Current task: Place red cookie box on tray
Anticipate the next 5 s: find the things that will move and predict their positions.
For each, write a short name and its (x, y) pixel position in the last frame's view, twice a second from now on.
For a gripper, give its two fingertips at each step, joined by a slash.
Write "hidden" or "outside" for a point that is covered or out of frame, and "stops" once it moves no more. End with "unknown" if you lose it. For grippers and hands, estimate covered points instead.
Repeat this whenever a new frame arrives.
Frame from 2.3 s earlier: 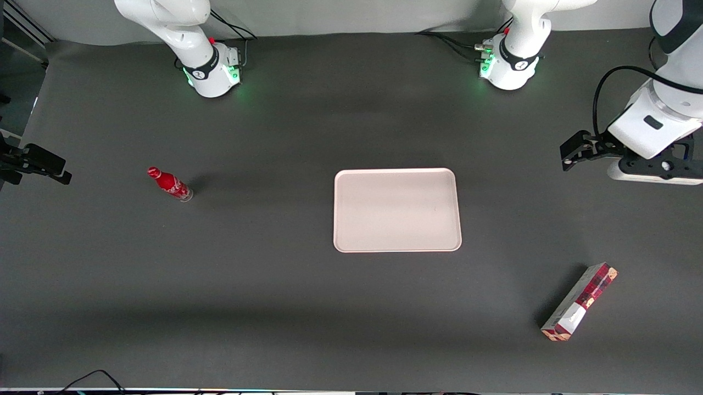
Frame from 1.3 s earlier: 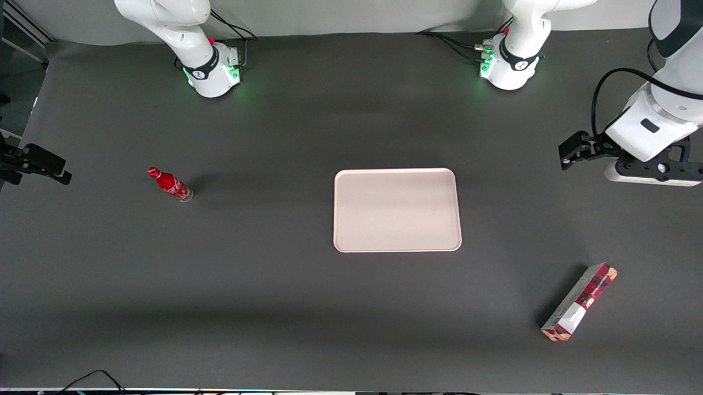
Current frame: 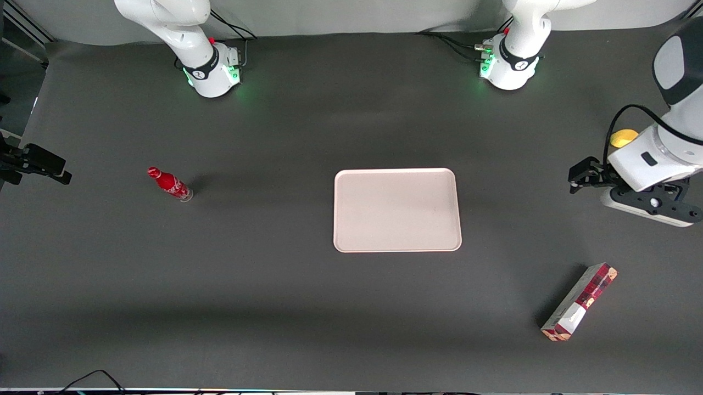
red cookie box: (579, 302) (579, 302) (579, 302) (579, 302) (579, 302) (579, 302) (579, 302) (579, 301) (586, 300) (602, 281) (619, 229)
gripper: (573, 190)/(618, 203) (588, 221)/(632, 237) (584, 249)/(625, 267) (575, 266)/(613, 283) (570, 270)/(605, 286) (566, 278)/(599, 295) (555, 285)/(587, 301) (560, 291)/(578, 302) (572, 297)/(577, 300) (588, 283)/(594, 287) (605, 227)/(612, 231)

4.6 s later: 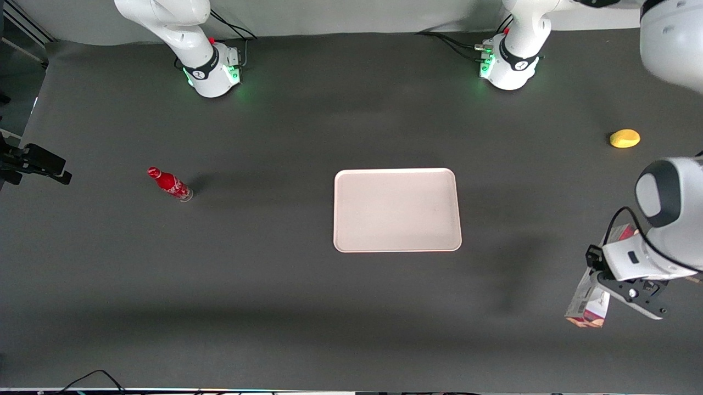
red cookie box: (606, 275) (619, 216) (565, 193) (500, 187) (472, 191) (446, 194) (440, 198) (439, 203) stops
gripper: (592, 272)/(598, 276) (606, 211)/(614, 215) (549, 192)/(556, 194) (470, 186)/(477, 186) (443, 195)/(448, 195) (437, 192)/(442, 192) (431, 197)/(436, 197) (435, 204)/(440, 204) (430, 206)/(438, 206) (422, 208)/(450, 207) (422, 212)/(451, 212)

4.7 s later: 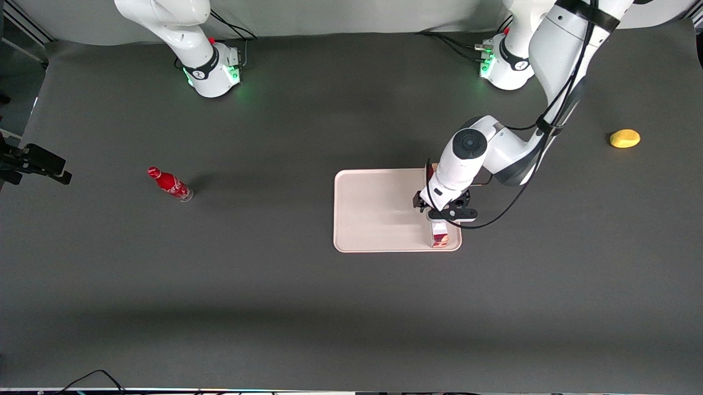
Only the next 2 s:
gripper: (422, 209)/(451, 208) (427, 215)/(458, 214) (475, 194)/(513, 197) (548, 175)/(593, 176) (567, 163)/(613, 161)

